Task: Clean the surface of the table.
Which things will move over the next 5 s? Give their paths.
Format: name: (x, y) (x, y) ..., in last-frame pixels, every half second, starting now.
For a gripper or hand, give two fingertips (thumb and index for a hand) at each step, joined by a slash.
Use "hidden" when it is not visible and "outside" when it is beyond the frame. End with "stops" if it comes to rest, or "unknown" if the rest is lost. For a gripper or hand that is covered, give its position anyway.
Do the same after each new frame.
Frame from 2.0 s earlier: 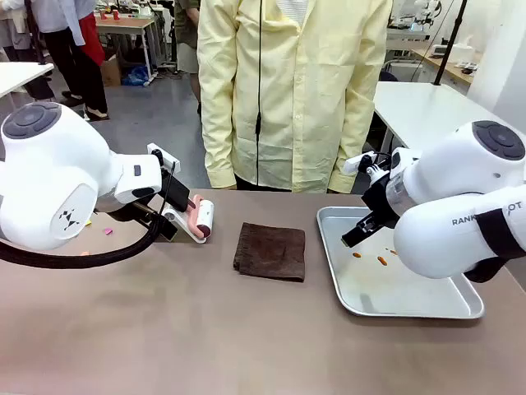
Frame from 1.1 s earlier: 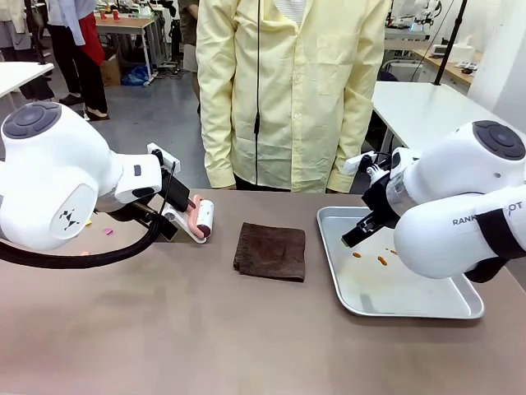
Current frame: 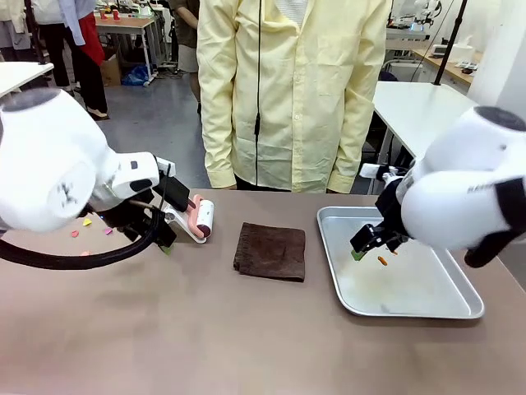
robot's left gripper: (169, 250)/(137, 237) (163, 208)/(134, 223) (67, 165)/(55, 200) (1, 154)/outside outside outside (60, 148)/(44, 183) (114, 156)/(92, 183) (152, 171)/(126, 193) (156, 173)/(129, 194) (156, 172)/(130, 193)
robot's right gripper: (388, 247)/(355, 255) (399, 240)/(370, 218) (457, 236)/(445, 196) outside outside outside (491, 220)/(477, 186) (375, 211)/(346, 185) (319, 246)/(287, 227) (326, 244)/(294, 226) (323, 241)/(290, 226)

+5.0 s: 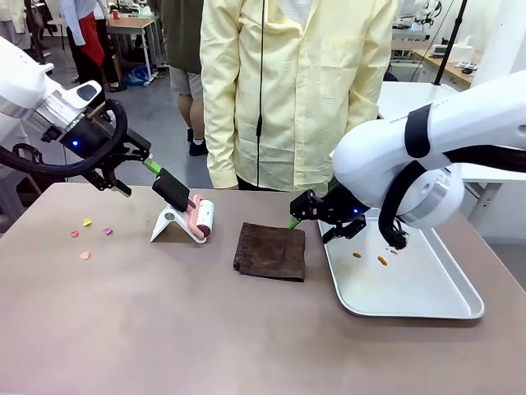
pink lint roller with black handle: (187, 205) (187, 205) (187, 205) (187, 205) (187, 205) (187, 205) (189, 206) (195, 207) (201, 187) (177, 157) (84, 172)
brown cloth: (270, 252) (270, 252) (270, 252) (270, 252) (270, 252) (269, 252) (265, 253) (263, 253) (273, 246) (302, 223) (373, 221)
robot's left gripper: (156, 172)/(130, 193) (162, 177)/(136, 196) (166, 173)/(141, 194) (169, 174)/(145, 195) (172, 174)/(150, 194) (168, 176)/(152, 191) (169, 178)/(164, 183) (174, 181)/(169, 185) (176, 163)/(172, 169) (139, 133)/(137, 142) (31, 144)/(32, 155)
robot's right gripper: (323, 241)/(290, 226) (308, 243)/(276, 233) (305, 253)/(273, 244) (303, 253)/(270, 242) (303, 254)/(270, 243) (294, 256)/(271, 247) (284, 254)/(277, 252) (282, 254)/(280, 253) (286, 237)/(284, 236) (308, 202)/(307, 200) (380, 190)/(380, 187)

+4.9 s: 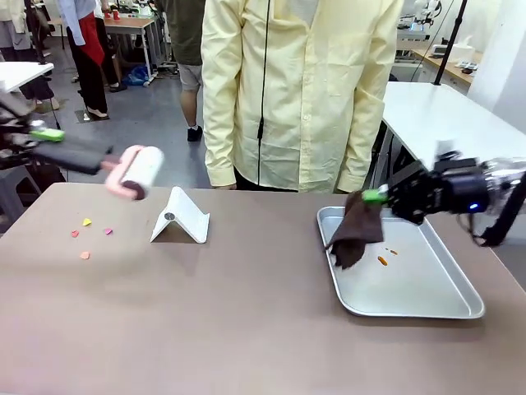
pink lint roller with black handle: (103, 165) (10, 199) (7, 203) stops
brown cloth: (356, 230) (444, 188) (477, 202) (476, 201) (476, 201) (476, 201) (476, 201) (464, 208) (445, 230) (426, 251) (406, 257)
hand on the right: outside outside outside outside (348, 192)/(355, 198) (355, 168)/(366, 182) (360, 157)/(379, 177) (358, 160)/(380, 182) (356, 161)/(378, 183) (354, 161)/(376, 183) (346, 162)/(367, 184)
robot's left gripper: (59, 139)/(60, 149) outside outside outside stops
robot's right gripper: (363, 202)/(363, 199) (453, 164)/(453, 162) (494, 178)/(495, 175) (492, 176)/(493, 174) (492, 176)/(493, 174) (492, 176)/(493, 174) (492, 176)/(493, 174) (479, 183)/(479, 180) (449, 208)/(449, 207) (429, 234)/(428, 233) (405, 243)/(403, 242)

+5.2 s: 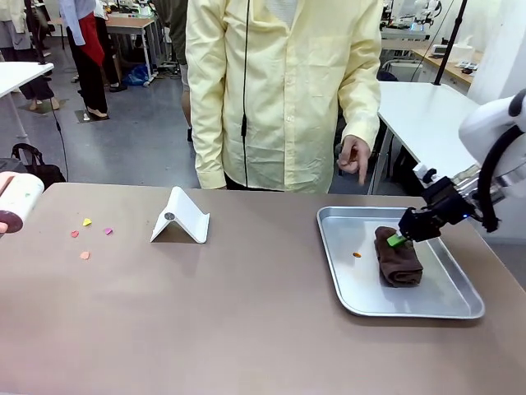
brown cloth: (399, 258) (374, 261) (375, 261) (378, 260) (390, 252) (404, 235) (437, 215) (453, 212) stops
hand on the right: (342, 163)/(362, 184) (330, 174)/(337, 179) outside outside outside outside outside outside outside outside outside
robot's right gripper: (394, 245)/(392, 244) (359, 248)/(358, 248) (354, 254)/(353, 253) (374, 257)/(373, 256) (394, 246)/(392, 245) (407, 216)/(406, 214) (455, 191)/(456, 188) (464, 191)/(465, 189) stops

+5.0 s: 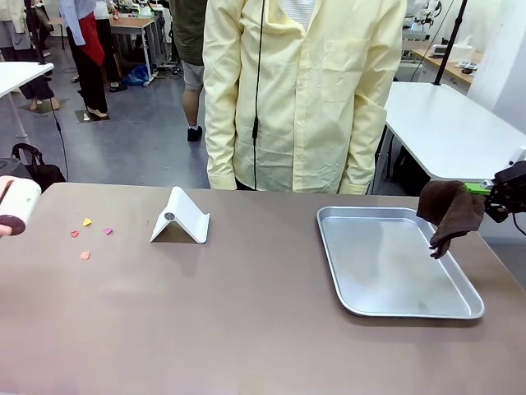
pink lint roller with black handle: (4, 205) (6, 218) (11, 228) (22, 232) (36, 231) (59, 227) (83, 221) (89, 214) (82, 203) (30, 188) (4, 221)
red paper scrap: (75, 234) (75, 234) (75, 234) (75, 234) (75, 234) hidden (104, 211) hidden hidden (73, 175) (35, 202)
orange paper scrap: (85, 255) (85, 255) (85, 255) (85, 255) (85, 255) hidden (109, 233) (118, 228) (115, 218) (64, 202) (22, 229)
robot's left gripper: outside outside outside outside outside (24, 208)/(17, 215) (52, 204)/(44, 211) (70, 200)/(63, 206) (53, 176)/(47, 183) outside outside

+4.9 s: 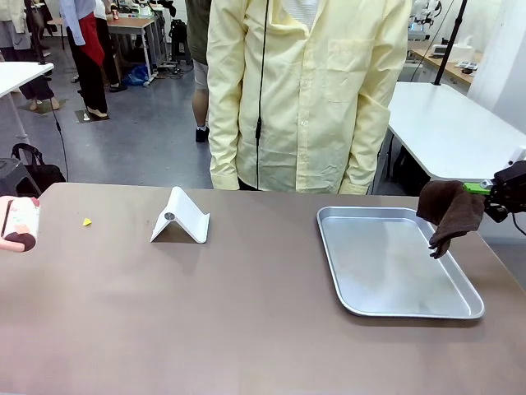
pink lint roller with black handle: (4, 221) (4, 222) (7, 219) (30, 204) (33, 207) (43, 207) (61, 204) (81, 194) (68, 183) (12, 246) (2, 257)
orange paper scrap: (22, 229) (22, 230) (33, 229) (65, 216) (66, 217) hidden hidden hidden hidden hidden hidden
robot's left gripper: outside outside outside outside outside (5, 190)/outside (25, 190)/(19, 196) (46, 179)/(41, 186) (31, 159)/(28, 167) outside outside

